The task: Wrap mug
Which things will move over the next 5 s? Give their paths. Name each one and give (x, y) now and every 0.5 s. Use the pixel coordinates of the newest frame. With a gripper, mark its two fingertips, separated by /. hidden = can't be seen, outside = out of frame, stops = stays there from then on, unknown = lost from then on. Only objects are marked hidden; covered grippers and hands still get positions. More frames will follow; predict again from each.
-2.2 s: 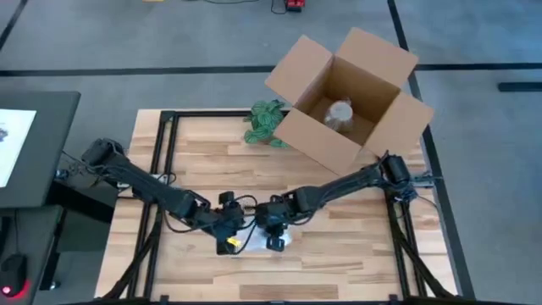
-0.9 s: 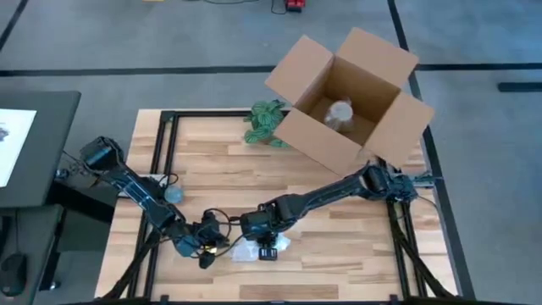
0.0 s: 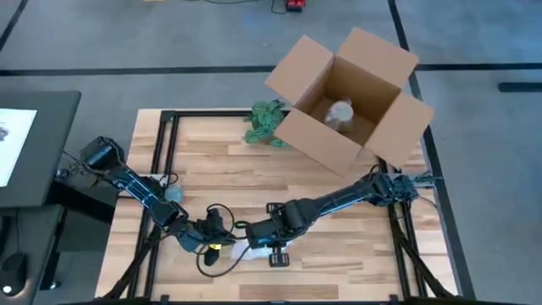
bubble-wrapped mug: (261, 243) (260, 243) (260, 242) (259, 241) (259, 241) (259, 243) (261, 241) (290, 158) (326, 95) (337, 93) (334, 98)
right gripper: (253, 236)/(255, 247) (252, 235)/(254, 246) (251, 235)/(253, 245) (252, 226)/(257, 240) (252, 225)/(258, 241) (252, 230)/(257, 243) (254, 230)/(258, 241) (287, 151)/(287, 162) (326, 90)/(321, 100) (336, 89)/(329, 97) (333, 94)/(326, 101)

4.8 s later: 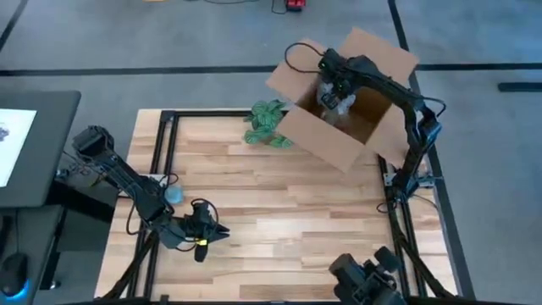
bubble-wrapped mug: (335, 97) (332, 100) (325, 107) (323, 111) (320, 113) (321, 114) (325, 116) (319, 119) stops
wrapped jar with white lid: (340, 116) (336, 118) (333, 118) (332, 119) (329, 119) (327, 120) (326, 121) hidden hidden hidden hidden
right gripper: (335, 92)/(328, 100) (331, 96)/(324, 103) (325, 101)/(317, 109) (323, 103)/(314, 112) (322, 103)/(308, 114) (325, 100)/(310, 111) (333, 95)/(318, 105) (346, 86)/(332, 101) (339, 142)/(338, 164) (326, 168)/(327, 189) (325, 145)/(326, 165)

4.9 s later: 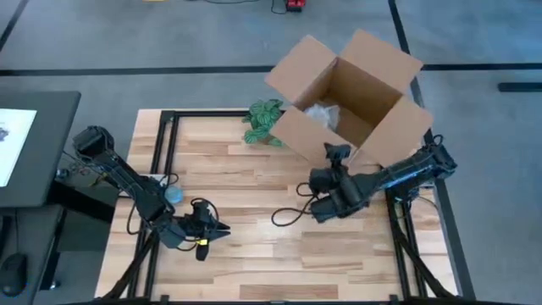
bubble-wrapped mug: (320, 119) (319, 118) (296, 150) (277, 181) (270, 201) (268, 231) (264, 232) (262, 231) (262, 230) (262, 230) (257, 231)
cardboard box: (347, 105) (347, 105) (320, 130) (298, 158) (290, 174) (284, 194) (281, 197) (279, 201) (278, 200) (278, 199) (272, 198)
wrapped jar with white lid: hidden hidden hidden (272, 174) (272, 182) (271, 214) (266, 214) stops
left gripper: (231, 227)/(231, 233) (231, 227)/(231, 232) (231, 227)/(231, 232) (231, 229)/(231, 234) (230, 230)/(230, 236) (229, 230)/(229, 235) (225, 227)/(225, 232) (219, 216)/(219, 221) (218, 206)/(218, 210) (218, 196)/(218, 200) (222, 187)/(222, 191)
right gripper: (325, 144)/(326, 168) (323, 149)/(324, 153) (318, 179)/(319, 182) (315, 215)/(316, 217) (314, 233)/(315, 236) (313, 241)/(314, 246) (312, 245)/(314, 258) (324, 246)/(330, 268) (332, 237)/(340, 257) (340, 228)/(350, 246) (335, 230)/(322, 233)

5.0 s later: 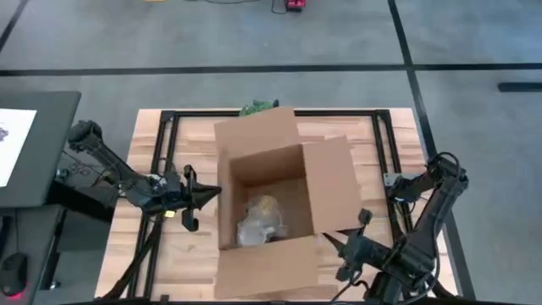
bubble-wrapped mug: (257, 231) (258, 231) (254, 232) (259, 232) (265, 231) (268, 229) (271, 227) (279, 222) (267, 225) (244, 222) (248, 223)
cardboard box: (272, 198) (267, 199) (263, 201) (263, 201) (265, 199) (266, 199) (265, 198) (268, 195) (261, 197) (262, 206) (265, 206)
wrapped jar with white lid: (265, 213) (262, 214) (257, 215) (263, 215) (270, 214) (272, 213) (274, 212) (279, 206) (272, 209) (252, 208) hidden
left gripper: (222, 187)/(222, 191) (230, 192)/(230, 196) (229, 192)/(229, 195) (230, 194)/(230, 197) (231, 196)/(231, 200) (231, 197)/(231, 200) (231, 196)/(231, 200) (233, 200)/(233, 203) (233, 199)/(233, 202) (233, 199)/(233, 202) (240, 203)/(240, 207)
right gripper: (335, 230)/(322, 233) (330, 236)/(319, 238) (324, 236)/(313, 240) (323, 233)/(312, 237) (324, 226)/(314, 233) (322, 219)/(317, 230) (326, 215)/(318, 230) (331, 209)/(322, 218) (323, 217)/(314, 233) (324, 215)/(318, 225) (312, 212)/(308, 220)

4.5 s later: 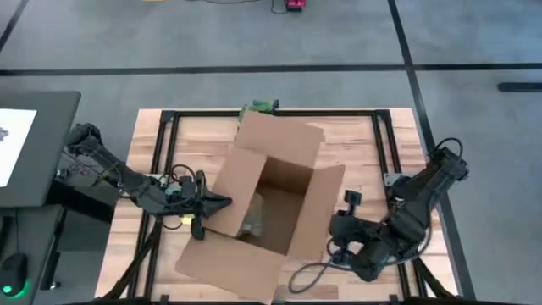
bubble-wrapped mug: (244, 222) (248, 223) (252, 224) (255, 225) (256, 226) (258, 226) (258, 226) (258, 226) (258, 226) (265, 230) (276, 235)
cardboard box: (262, 206) (265, 206) (268, 205) (271, 205) (269, 204) (267, 204) (266, 202) (267, 199) (268, 196) (278, 206) (295, 220)
left gripper: (233, 199)/(233, 202) (240, 203)/(240, 207) (247, 208)/(247, 211) (249, 213)/(249, 217) (233, 224)/(232, 228) (217, 235)/(215, 239) (216, 241)/(215, 244) (226, 243)/(225, 246) (235, 245)/(235, 248) (236, 223)/(236, 227) (238, 206)/(239, 209)
right gripper: (324, 215)/(318, 225) (312, 212)/(308, 220) (300, 209)/(299, 214) (289, 206)/(290, 210) (281, 205)/(282, 208) (274, 204)/(275, 207) (267, 200)/(268, 202) (260, 194)/(260, 196) (252, 188)/(253, 191) (260, 188)/(261, 191) (295, 172)/(296, 175)

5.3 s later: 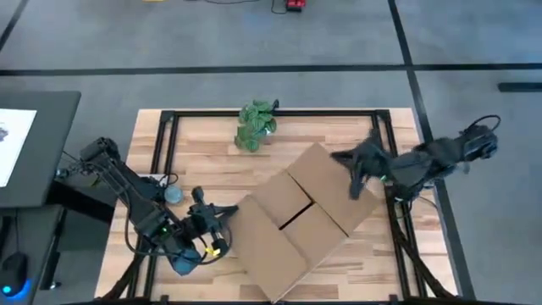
bubble-wrapped mug: (276, 235) (276, 237) (277, 238) (282, 235) (282, 233) (280, 231) (279, 229) (281, 226) (286, 226) (290, 226) (292, 226)
cardboard box: (297, 219) (295, 222) (294, 223) (298, 218) (298, 215) (295, 214) (294, 210) (297, 204) (302, 205) (305, 205) (307, 204)
left gripper: (238, 205)/(239, 208) (238, 205)/(239, 208) (239, 202)/(240, 206) (243, 188)/(243, 191) (244, 179)/(245, 183) (245, 174)/(246, 178) (245, 167)/(247, 170) (247, 160)/(249, 164) (254, 170)/(255, 174) (262, 179)/(263, 183) (266, 179)/(267, 182)
right gripper: (330, 153)/(331, 156) (331, 168)/(332, 171) (330, 181)/(331, 184) (321, 182)/(321, 185) (314, 189)/(315, 193) (309, 201)/(310, 205) (303, 205)/(304, 208) (294, 199)/(295, 202) (297, 198)/(298, 201) (303, 198)/(304, 200) (295, 187)/(295, 189)

